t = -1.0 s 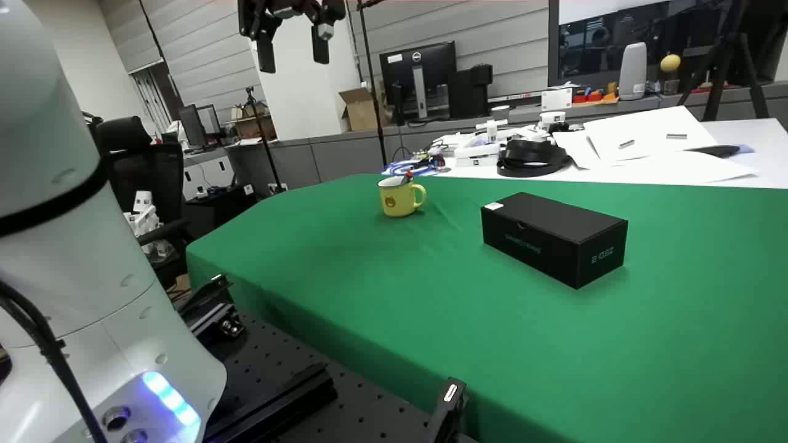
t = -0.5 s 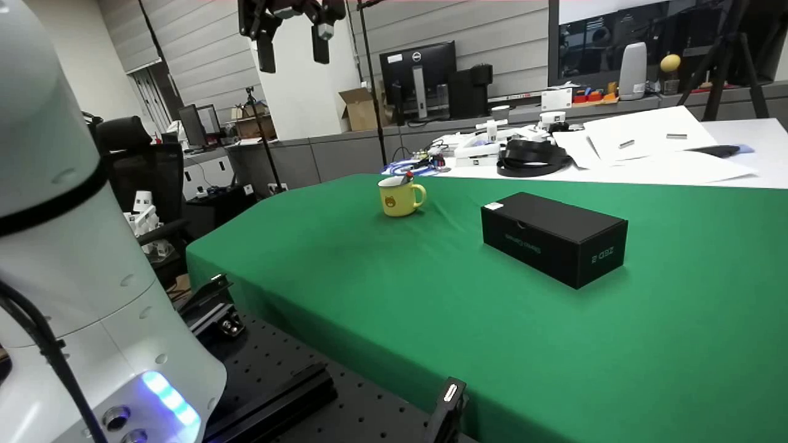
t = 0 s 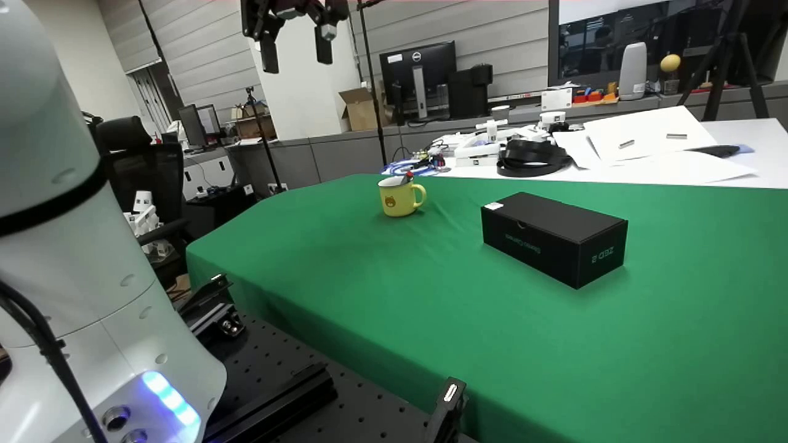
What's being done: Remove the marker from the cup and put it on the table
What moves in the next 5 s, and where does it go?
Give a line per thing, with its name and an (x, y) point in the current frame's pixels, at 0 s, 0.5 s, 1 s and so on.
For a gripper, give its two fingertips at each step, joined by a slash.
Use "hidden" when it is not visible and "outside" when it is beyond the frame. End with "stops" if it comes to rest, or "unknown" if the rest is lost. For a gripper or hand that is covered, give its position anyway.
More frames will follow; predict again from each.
gripper: (326, 63)/(276, 72) (385, 76)/(337, 84) (433, 98)/(394, 97) (428, 128)/(401, 113) (423, 140)/(399, 121) (424, 148)/(400, 129) (426, 171)/(401, 151) (418, 179)/(392, 160) (421, 183)/(394, 164) (416, 187)/(397, 174) (408, 184)/(401, 179)

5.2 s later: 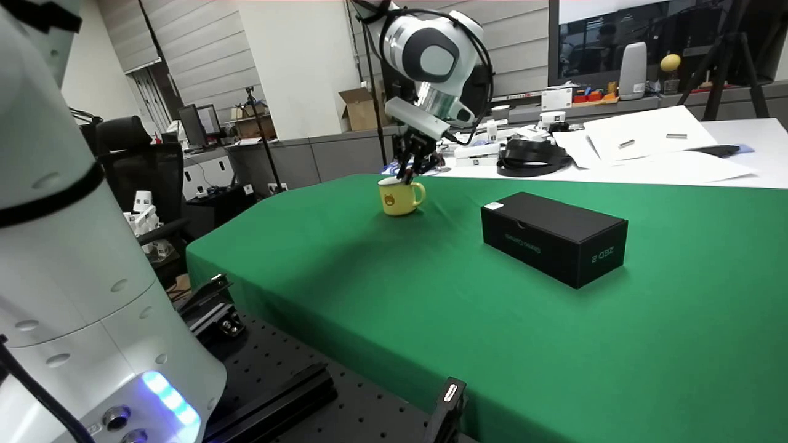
marker with red cap: (403, 191) (404, 190) (404, 186) (404, 181) (403, 154) (415, 140) (445, 146) (481, 161) (498, 176) (506, 191) (513, 195)
gripper: (408, 184)/(401, 179) (410, 184)/(402, 179) (412, 180)/(404, 176) (413, 172)/(406, 169) (411, 145)/(404, 141) (419, 126)/(412, 122) (451, 129)/(443, 126) (494, 148)/(486, 147) (500, 176)/(492, 175) (502, 198)/(494, 196) (499, 187)/(480, 182)

